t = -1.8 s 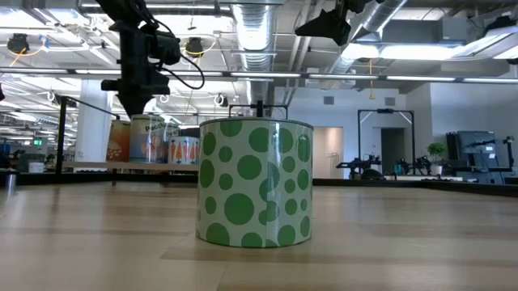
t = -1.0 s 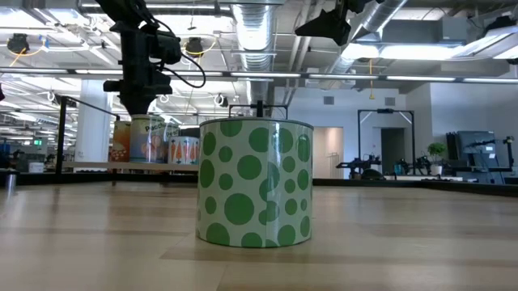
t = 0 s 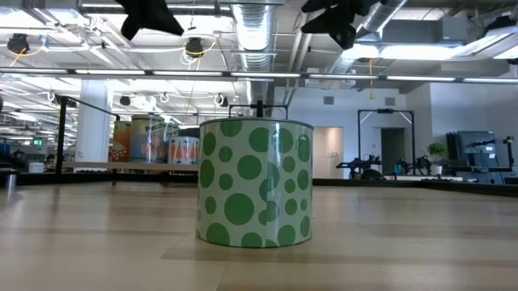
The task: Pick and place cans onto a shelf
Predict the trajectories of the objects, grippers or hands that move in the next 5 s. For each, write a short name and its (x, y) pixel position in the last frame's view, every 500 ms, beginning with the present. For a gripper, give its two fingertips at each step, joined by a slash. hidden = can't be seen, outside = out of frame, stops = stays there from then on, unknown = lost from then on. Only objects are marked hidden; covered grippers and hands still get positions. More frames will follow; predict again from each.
robot's left gripper: (182, 36)/(182, 36) (187, 25)/(187, 25) (189, 19)/(189, 19) (189, 19)/(189, 19) (188, 15)/(188, 15) (189, 15)/(189, 15) (189, 16)/(189, 16) (189, 16)/(189, 16) (189, 16)/(189, 16) (187, 20)/(187, 20) (186, 24)/(186, 24)
robot's right gripper: (304, 8)/(303, 31) (384, 20)/(385, 25) outside outside outside outside outside outside outside outside outside

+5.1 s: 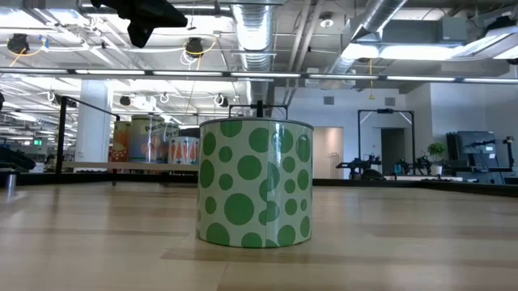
red and yellow corn can: hidden hidden hidden hidden hidden (239, 52) (239, 46) (239, 40) (239, 35) (238, 32) (240, 29)
robot's left gripper: (186, 24)/(186, 24) (187, 23)/(187, 23) (187, 23)/(187, 23) (187, 21)/(187, 21) outside (203, 11)/(199, 3) (212, 17)/(208, 11) (212, 14)/(211, 12) (209, 1)/(209, 1) outside outside
robot's right gripper: outside outside outside outside/(480, 97) (282, 45)/(292, 69) (210, 28)/(220, 58) (209, 17)/(218, 48) (209, 10)/(215, 45) outside/(215, 42) outside/(225, 29) outside/(226, 29)

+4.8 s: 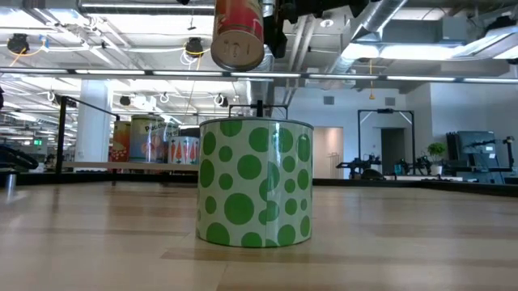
red and yellow corn can: (238, 30) (242, 28) (250, 29) (261, 31) (265, 33) (257, 43) (241, 59) (207, 83) (146, 104) (96, 109) (109, 124)
robot's left gripper: outside outside (226, 1)/outside (229, 6)/(229, 6) (229, 9)/(229, 9) (226, 13)/(226, 13) (216, 24)/(216, 24) (196, 47)/(196, 47) (140, 69)/(140, 69) (101, 83)/(101, 83) (118, 103)/(118, 103)
robot's right gripper: outside/(226, 29) outside/(226, 28) outside/(228, 26) outside/(231, 34) outside/(235, 38) outside/(238, 43) outside/(239, 48) (244, 9)/(244, 39) (269, 44)/(269, 45) (272, 43)/(272, 44) (273, 43)/(273, 44)

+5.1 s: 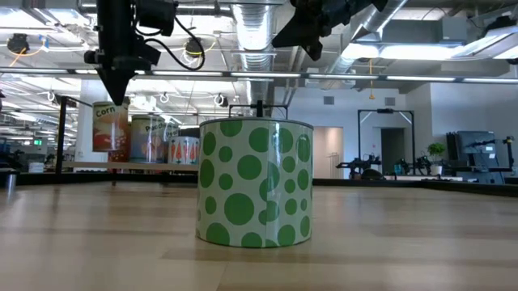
green polka-dot can: (255, 183) (255, 183) (255, 183) (255, 183) (255, 183) (255, 183) (255, 183) (255, 183) (251, 182) (233, 179) (214, 177)
red and yellow corn can: (110, 127) (113, 136) stops
robot's left gripper: (118, 104)/(118, 104) (120, 114)/(120, 114) (123, 114)/(123, 115) (122, 114)/(123, 114) (121, 98)/(123, 99) (138, 69)/(138, 69) (168, 46)/(168, 46) (168, 45)/(168, 45) (166, 53)/(166, 53) (158, 62)/(158, 62) (150, 57)/(150, 57)
robot's right gripper: (273, 44)/(273, 45) (274, 46)/(274, 47) (274, 46)/(275, 47) (275, 46)/(275, 47) (275, 46)/(275, 48) (274, 45)/(274, 46) (307, 39)/(307, 39) (368, 14)/(356, 30) (349, 110)/(303, 118) (291, 142)/(276, 145) (247, 145)/(244, 147)

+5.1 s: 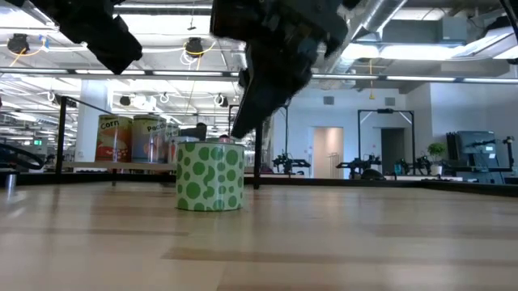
green polka-dot can: (210, 176) (210, 176) (210, 176) (211, 176) (212, 159) (215, 94) (224, 117) (228, 132) (230, 141) (231, 151) (232, 154)
robot's left gripper: (141, 56)/(141, 56) (138, 42)/(138, 42) (174, 72)/(169, 69) (208, 137)/(200, 136) (209, 156)/(209, 155) (225, 69)/(225, 69) (233, 97)/(233, 97) (240, 126)/(240, 126) (236, 139)/(236, 139) (238, 139)/(238, 139) (238, 139)/(240, 139)
robot's right gripper: (245, 138)/(242, 141) (268, 70)/(268, 71) (315, 66)/(315, 67) (349, 48)/(349, 49) (359, 32)/(359, 33) (353, 38)/(353, 38) (342, 52)/(342, 53) (341, 59)/(341, 59) stops

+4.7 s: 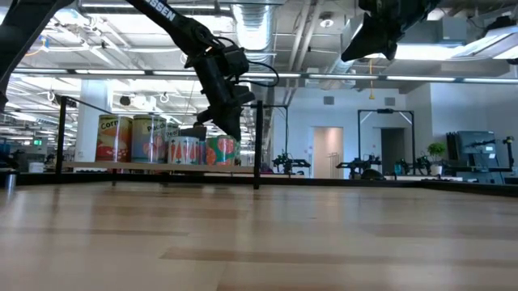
robot's left gripper: (238, 139)/(238, 139) (238, 138)/(239, 138) (247, 114)/(247, 114) (238, 70)/(238, 70) (190, 46)/(190, 46) (157, 48)/(157, 48) (143, 70)/(143, 70) (142, 84)/(142, 84) (143, 68)/(143, 68) (142, 76)/(142, 76) (142, 76)/(142, 76)
robot's right gripper: (342, 60)/(342, 60) (343, 61)/(343, 61) (340, 52)/(340, 53) (346, 19)/(346, 19) (355, 11)/(354, 11) (390, 40)/(390, 40) (407, 37)/(406, 40) (408, 67)/(407, 69) (395, 85)/(394, 87) (396, 92)/(396, 94) (397, 93)/(396, 95)

